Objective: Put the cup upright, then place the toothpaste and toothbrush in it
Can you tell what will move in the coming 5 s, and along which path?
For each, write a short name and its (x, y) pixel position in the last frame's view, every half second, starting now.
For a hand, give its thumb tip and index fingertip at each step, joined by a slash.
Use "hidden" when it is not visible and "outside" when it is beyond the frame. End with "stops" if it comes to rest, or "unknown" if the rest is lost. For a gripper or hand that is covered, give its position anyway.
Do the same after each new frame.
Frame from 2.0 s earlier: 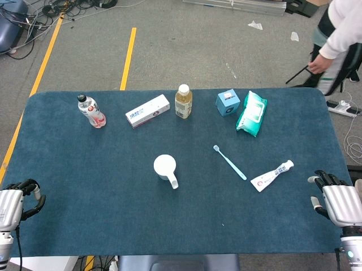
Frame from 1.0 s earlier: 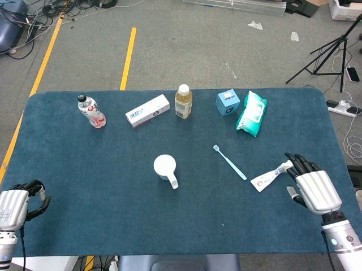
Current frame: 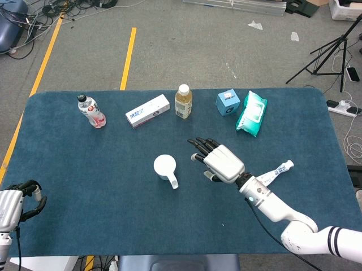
white cup with handle: (166, 169) (166, 169) (166, 169) (166, 169) (166, 169) (166, 169) (170, 168) (178, 167) (196, 169) (222, 173) (231, 179)
left robot hand: (45, 197)/(39, 199) (42, 196)/(36, 199) (39, 196)/(32, 198) (36, 196)/(29, 199) (34, 196)/(27, 199) (34, 196)/(27, 199) (33, 196)/(27, 199) (33, 196)/(27, 199) (36, 196)/(29, 199) (38, 196)/(32, 199) (39, 197)/(33, 199)
right robot hand: (205, 173)/(192, 158) (193, 174)/(178, 156) (182, 177)/(168, 160) (177, 178)/(162, 162) (176, 177)/(163, 162) (175, 176)/(165, 163) (176, 175)/(169, 165) (181, 175)/(175, 166) (199, 177)/(193, 168) (223, 182)/(218, 171) (232, 188)/(227, 176)

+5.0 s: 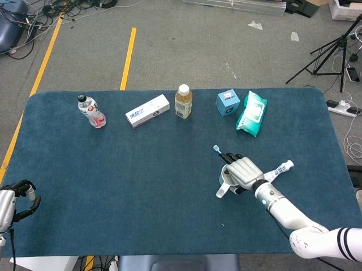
right robot hand: (232, 188)/(227, 176) (236, 191)/(231, 179) (237, 193)/(230, 177) (241, 193)/(232, 174) (260, 187)/(249, 165) (294, 176)/(285, 154) (299, 178)/(290, 157) (296, 180)/(287, 161) (286, 179)/(277, 161) (281, 178)/(273, 163) (282, 178)/(277, 167)

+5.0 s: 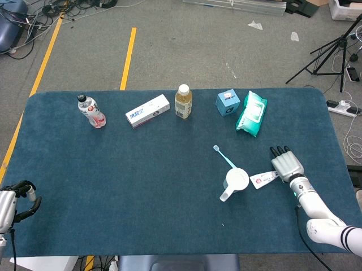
white toothpaste tube: (271, 176) (273, 175) (270, 177) (264, 177) (257, 176) (254, 174) (253, 169) (249, 166) (251, 171) (250, 176) (245, 179)
right robot hand: (282, 178)/(277, 167) (284, 177)/(280, 169) (282, 178)/(279, 171) (277, 178)/(274, 170) (269, 176)/(266, 168) (265, 174)/(261, 165) (262, 171)/(259, 161) (257, 169)/(254, 159) (258, 173)/(255, 163) (256, 179)/(253, 168) (252, 181)/(249, 171)

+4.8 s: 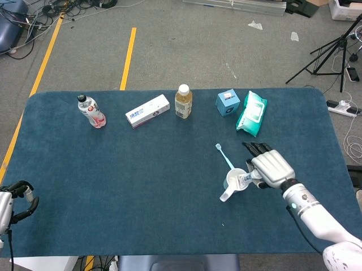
left robot hand: (37, 198)/(31, 200) (36, 198)/(29, 200) (36, 198)/(29, 200) (36, 198)/(29, 200) (36, 198)/(29, 200) (36, 198)/(30, 200) (36, 197)/(30, 199) (35, 193)/(29, 196) (35, 189)/(29, 191) (34, 190)/(27, 192) (32, 192)/(26, 194)
right robot hand: (254, 180)/(251, 171) (250, 182)/(246, 172) (249, 182)/(241, 169) (249, 181)/(236, 159) (256, 171)/(243, 147) (268, 160)/(256, 138) (279, 157)/(267, 137) (277, 158)/(258, 137) (271, 166)/(249, 150) (267, 171)/(247, 159) (264, 176)/(244, 165)

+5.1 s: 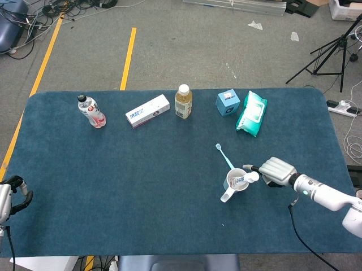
right robot hand: (264, 177)/(244, 167) (261, 178)/(240, 168) (259, 177)/(237, 168) (257, 177)/(235, 168) (256, 177)/(235, 168) (255, 178)/(235, 170) (255, 178)/(234, 171) (253, 178)/(231, 170) (253, 178)/(232, 170) (257, 177)/(235, 167) (257, 177)/(236, 167)

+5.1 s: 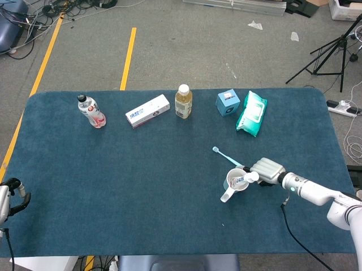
right robot hand: (257, 177)/(236, 168) (260, 169)/(242, 159) (260, 171)/(242, 162) (262, 165)/(246, 156) (262, 162)/(248, 153) (269, 158)/(258, 147) (266, 159)/(258, 144) (258, 159)/(251, 145) (252, 161)/(246, 149) stops

